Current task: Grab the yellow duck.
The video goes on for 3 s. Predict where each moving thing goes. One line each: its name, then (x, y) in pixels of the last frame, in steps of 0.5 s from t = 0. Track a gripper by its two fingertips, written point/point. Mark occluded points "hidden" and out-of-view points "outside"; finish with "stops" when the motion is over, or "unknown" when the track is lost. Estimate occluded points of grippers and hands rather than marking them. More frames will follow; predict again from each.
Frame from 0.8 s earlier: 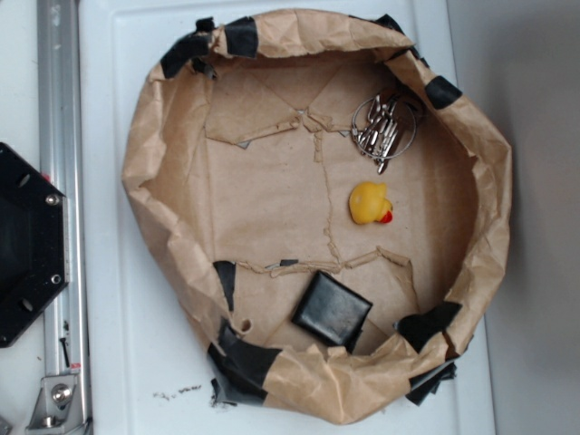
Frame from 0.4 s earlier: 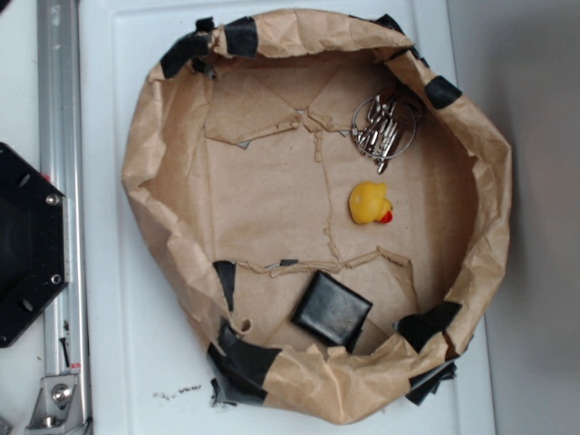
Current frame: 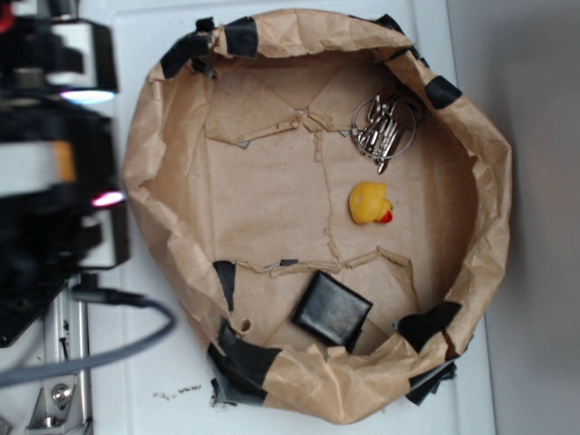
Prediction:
yellow rubber duck: (371, 203) (371, 203) hidden (358, 207) (343, 203) hidden hidden
black square wallet: (332, 310) (332, 310) (333, 311) (335, 323) stops
black robot gripper: (89, 63)/(98, 227) (245, 113)/(247, 236) (325, 145)/(317, 237) (358, 178)/(351, 228) (346, 183)/(342, 223) (314, 186)/(309, 230) (295, 188)/(290, 234)

